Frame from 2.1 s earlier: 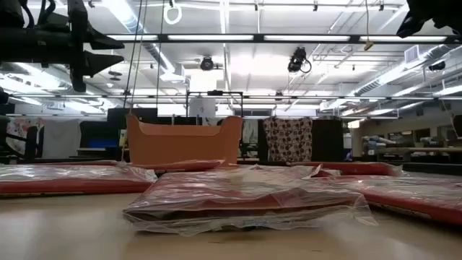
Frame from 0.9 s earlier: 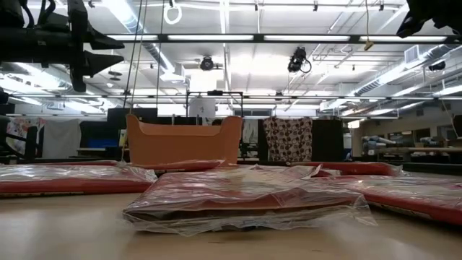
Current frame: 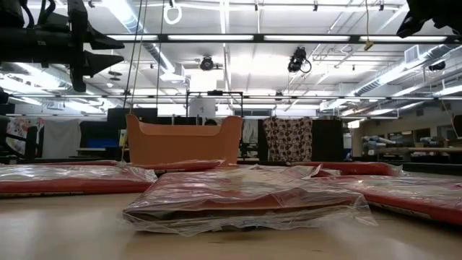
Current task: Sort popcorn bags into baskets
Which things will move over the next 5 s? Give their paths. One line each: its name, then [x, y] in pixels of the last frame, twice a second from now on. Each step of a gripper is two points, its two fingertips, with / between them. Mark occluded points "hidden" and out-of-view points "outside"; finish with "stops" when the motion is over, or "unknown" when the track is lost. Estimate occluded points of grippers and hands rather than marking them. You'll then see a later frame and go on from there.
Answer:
robot's left gripper: [124, 58]/[125, 46] [124, 58]/[125, 46] [124, 58]/[125, 46] [124, 58]/[125, 46] [124, 58]/[125, 46] [124, 58]/[125, 46] [121, 44]/[119, 29] [126, 34]/[122, 18] [141, 10]/outside [141, 27]/[141, 7] [144, 50]/[144, 32]
robot's right gripper: outside outside outside outside outside outside outside outside [381, 11]/[379, 19] [376, 35]/[377, 42] [374, 31]/[376, 37]

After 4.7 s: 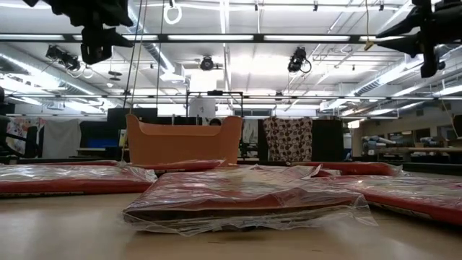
red popcorn bag in clear wrap: [71, 167] [71, 167] [71, 167] [71, 167] [71, 167] [71, 167] [71, 167] [71, 167] [71, 167] [61, 165] [80, 138]
robot's left gripper: [132, 45]/[133, 26] [160, 44]/[161, 26] [146, 26]/[150, 6] [127, 78]/[130, 67] [135, 147]/[141, 148] [80, 126]/[81, 134] [39, 116]/[49, 116] [82, 129]/[78, 132] [65, 168]/[57, 181] [62, 169]/[59, 174] [73, 145]/[73, 146]
robot's right gripper: [376, 36]/[377, 42] [368, 10]/[369, 17] outside outside [315, 12]/[316, 18] [313, 16]/[314, 23] [313, 15]/[314, 22] [312, 16]/[313, 22] [313, 15]/[314, 22] [313, 13]/[314, 20] [314, 11]/[315, 19]

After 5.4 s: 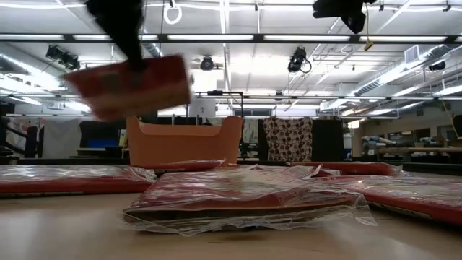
red popcorn bag in clear wrap: [130, 87] [178, 77] hidden hidden hidden hidden hidden hidden hidden hidden hidden
red popcorn bag in clear wrap: [172, 167] [172, 167] [172, 167] [172, 167] [172, 167] [172, 167] [171, 167] [150, 166] [162, 135] [172, 129] [179, 132]
robot's left gripper: [143, 72]/[143, 72] [191, 76]/[191, 76] [185, 121]/[185, 122] [203, 98]/[205, 90] [193, 111]/[198, 109] [171, 156]/[170, 171] [159, 166]/[159, 182] [151, 174]/[150, 176] [157, 133]/[157, 133] [175, 71]/[175, 71] [189, 103]/[189, 103]

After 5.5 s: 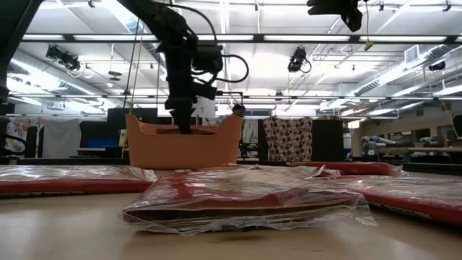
robot's left gripper: [187, 135]/[187, 136] [186, 107]/[187, 102] [138, 78]/[137, 57] [43, 138]/[43, 126] [70, 120]/[70, 103] [21, 132]/outside [39, 145]/[18, 144] [26, 168]/[7, 174] [24, 179]/[8, 187] [59, 145]/[50, 158] [73, 95]/[73, 98]

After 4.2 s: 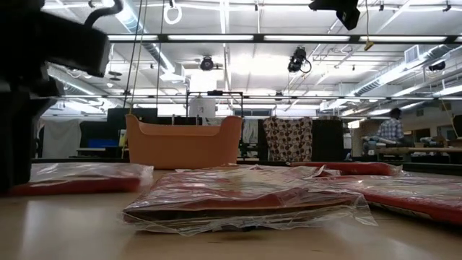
red popcorn bag in clear wrap: [73, 178] [71, 171] [71, 171] [71, 171] [70, 171] [69, 170] [72, 165] [87, 147] [89, 169] [88, 176] [88, 176]
robot's left gripper: [17, 185]/outside [63, 130]/[57, 140] [52, 117]/[53, 118] [64, 123]/[68, 120] [63, 158]/[61, 159] [52, 180]/[45, 187] [51, 171]/[50, 171] [84, 116]/[84, 116] [149, 93]/[149, 92] [81, 128]/[87, 118] [33, 134]/[36, 129]
robot's right gripper: outside/[309, 7] outside/[309, 7] outside/[309, 6] outside/[309, 6] outside/[308, 6] outside/[308, 5] outside/[307, 4] [303, 5]/[301, 13] [278, 30]/[269, 46] [282, 37]/[274, 57] [293, 28]/[283, 50]

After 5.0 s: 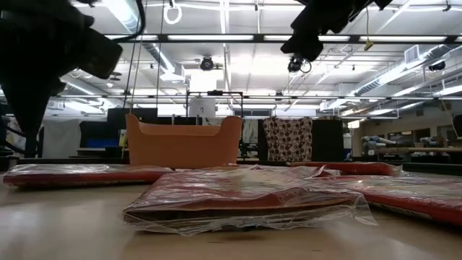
red popcorn bag in clear wrap: [88, 176] [88, 176] [88, 176] [93, 176] [98, 177] [102, 178] [99, 179] [100, 178] [147, 127] [192, 93] hidden
red popcorn bag in clear wrap: [245, 201] [245, 201] [245, 201] [245, 201] [245, 201] [253, 206] [255, 209] [258, 212] [265, 214] [270, 214] [270, 214]
robot's left gripper: [33, 134]/[36, 129] [32, 114]/[34, 105] [46, 150]/[54, 142] [63, 171]/[73, 157] [70, 180]/[77, 171] [96, 158]/[97, 154] [104, 173]/[114, 155] [111, 169]/[116, 159] [134, 117]/[134, 117] [189, 75]/[190, 75] [178, 99]/[179, 98]
robot's right gripper: [293, 28]/[283, 50] [299, 15]/[291, 42] [316, 7]/[307, 33] outside/[255, 20] [193, 31]/[199, 50] [193, 121]/[197, 129] [192, 148]/[193, 148] [192, 174]/[198, 171] [209, 82]/[214, 81] [240, 24]/[245, 25] [234, 42]/[239, 45]

